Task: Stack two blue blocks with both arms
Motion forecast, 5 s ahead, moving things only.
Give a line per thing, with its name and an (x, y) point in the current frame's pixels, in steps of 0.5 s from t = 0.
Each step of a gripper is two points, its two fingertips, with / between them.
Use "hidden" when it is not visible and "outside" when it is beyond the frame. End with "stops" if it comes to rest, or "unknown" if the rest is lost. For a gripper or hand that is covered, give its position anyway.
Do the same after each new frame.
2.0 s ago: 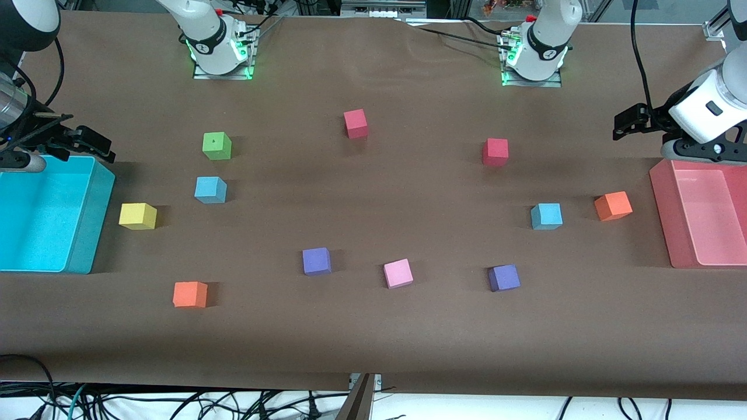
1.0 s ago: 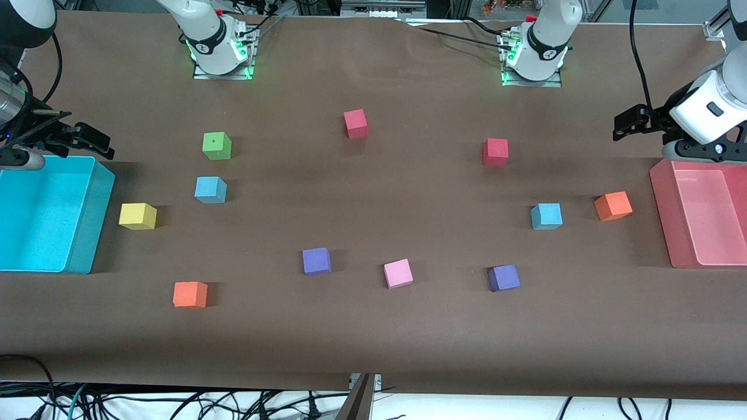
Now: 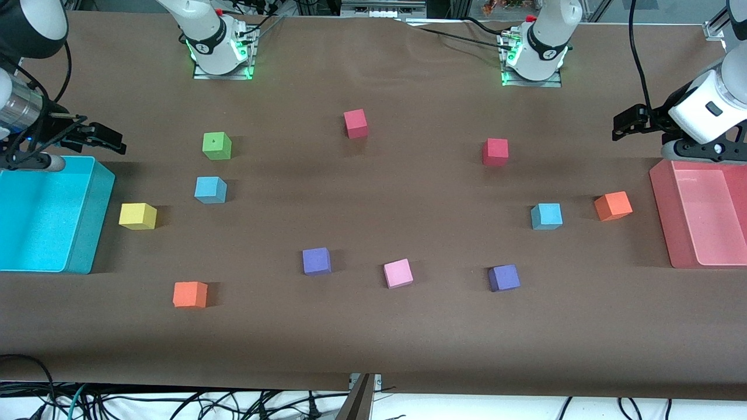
light blue block: (210, 189) (210, 189) (210, 189) (210, 189) (210, 189) (210, 189) (205, 192) (224, 187) (246, 180) (281, 181) (340, 195)
robot's right gripper: (83, 149)/(123, 151) (118, 155)/(155, 156) (159, 184)/(191, 183) (180, 191)/(210, 189) (188, 192)/(217, 190) (195, 193)/(223, 191) (196, 195)/(215, 193) (174, 181)/(195, 179) (200, 173)/(223, 172) (280, 177)/(302, 180) (342, 195)/(362, 197)

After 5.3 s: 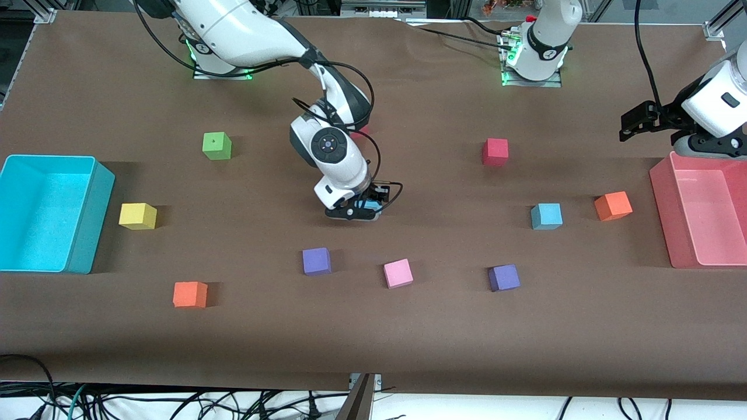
robot's left gripper: (622, 136)/(670, 140) (623, 137)/(670, 140) (623, 137)/(671, 140) (624, 137)/(671, 140) (624, 137)/(672, 140) (624, 137)/(672, 140) (623, 139)/(671, 142) (621, 143)/(668, 146) (603, 171)/(647, 174) (588, 188)/(627, 190) (566, 208)/(600, 210)
robot's right gripper: (360, 202)/(379, 203) (368, 207)/(386, 207) (362, 208)/(391, 208) (359, 211)/(391, 210) (346, 197)/(379, 186) (347, 187)/(373, 166) (351, 193)/(372, 170) (349, 200)/(368, 177) (354, 209)/(373, 186) stops

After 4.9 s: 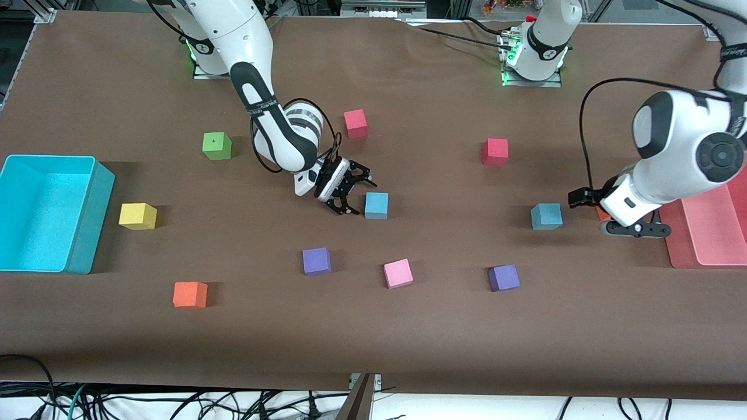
light blue block: (546, 216) (546, 216) (546, 216) (546, 216) (524, 210) (455, 194) hidden hidden hidden hidden hidden
robot's left gripper: (572, 204)/(609, 206) (547, 213)/(579, 215) (536, 216)/(567, 219) (537, 218)/(558, 220) (535, 210)/(556, 213) (456, 189)/(477, 191) (381, 182)/(401, 181) (365, 190)/(383, 188) (366, 197)/(385, 194) stops

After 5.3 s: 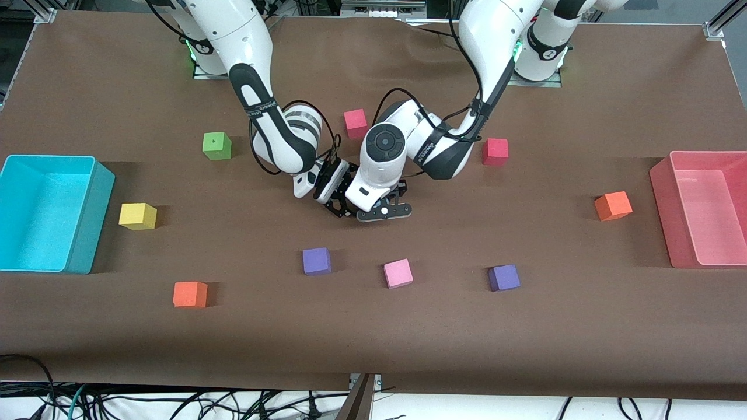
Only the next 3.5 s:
robot's left gripper: (364, 200)/(386, 197) (362, 204)/(395, 200) (436, 195)/(473, 188) (555, 145)/(598, 144) (587, 134)/(632, 135) (586, 133)/(631, 134) (586, 132)/(631, 133) (589, 128)/(635, 128)
robot's right gripper: (359, 214)/(375, 189) (356, 211)/(372, 186) (346, 189)/(364, 166) (346, 171)/(364, 151) (328, 168)/(346, 149) (268, 164)/(293, 149) (188, 177)/(223, 173) (83, 161)/(124, 165)

